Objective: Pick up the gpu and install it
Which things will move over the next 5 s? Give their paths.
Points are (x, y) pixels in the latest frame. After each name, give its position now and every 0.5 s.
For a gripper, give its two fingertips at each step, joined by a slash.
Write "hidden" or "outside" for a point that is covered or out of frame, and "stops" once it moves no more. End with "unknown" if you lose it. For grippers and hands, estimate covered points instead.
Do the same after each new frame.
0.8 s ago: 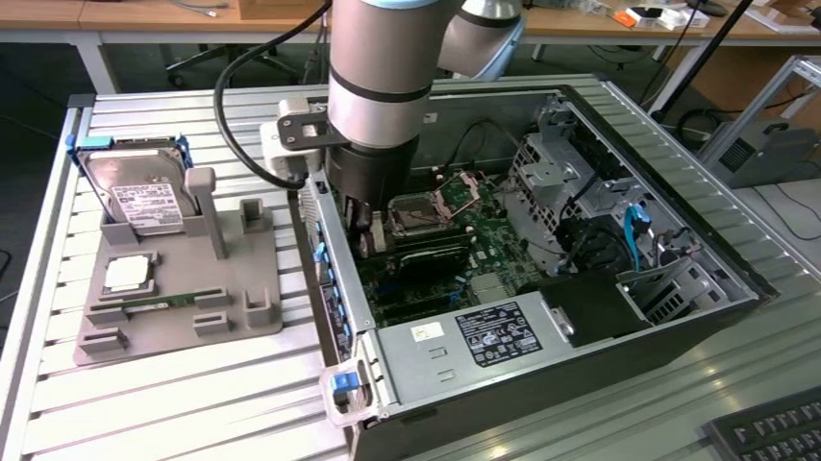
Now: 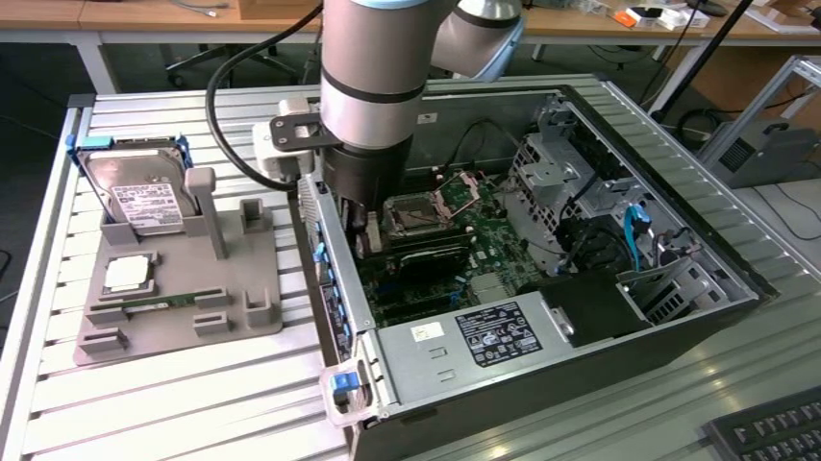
gripper: (350, 257)/(350, 257) (348, 257)/(348, 257) (362, 256)/(362, 256) (376, 254)/(376, 254) stops

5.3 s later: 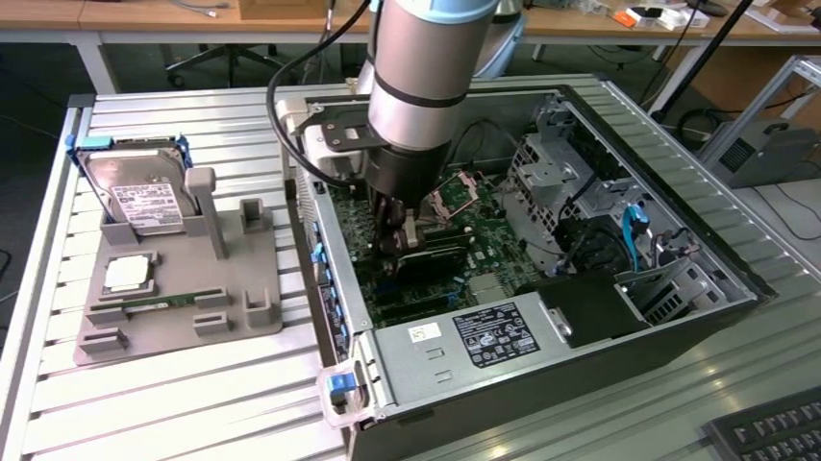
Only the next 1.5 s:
gripper: (381, 256)/(381, 256) (383, 253)/(383, 254) (386, 244)/(386, 244) (393, 241)/(393, 241)

